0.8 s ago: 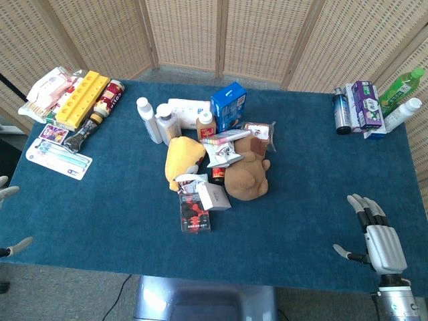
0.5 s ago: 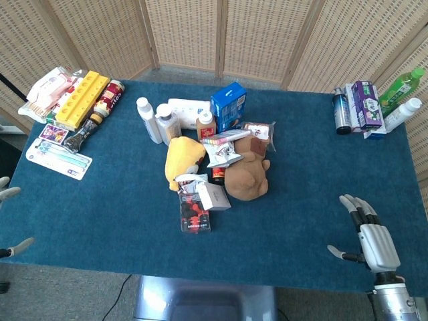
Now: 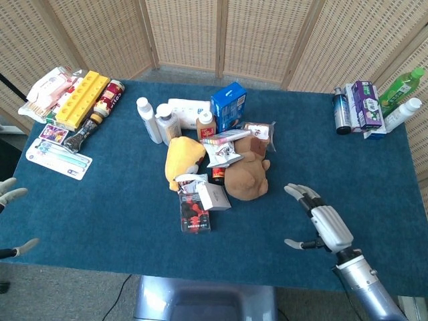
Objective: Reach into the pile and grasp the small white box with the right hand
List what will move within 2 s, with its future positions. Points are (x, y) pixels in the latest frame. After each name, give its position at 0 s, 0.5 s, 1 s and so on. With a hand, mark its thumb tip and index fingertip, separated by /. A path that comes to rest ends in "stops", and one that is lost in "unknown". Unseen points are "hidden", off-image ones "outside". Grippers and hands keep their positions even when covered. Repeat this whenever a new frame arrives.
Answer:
right robot hand: (285, 241)/(285, 188) (244, 243)/(234, 192) (226, 228)/(212, 179) (213, 226)/(197, 179) (209, 221)/(203, 184)

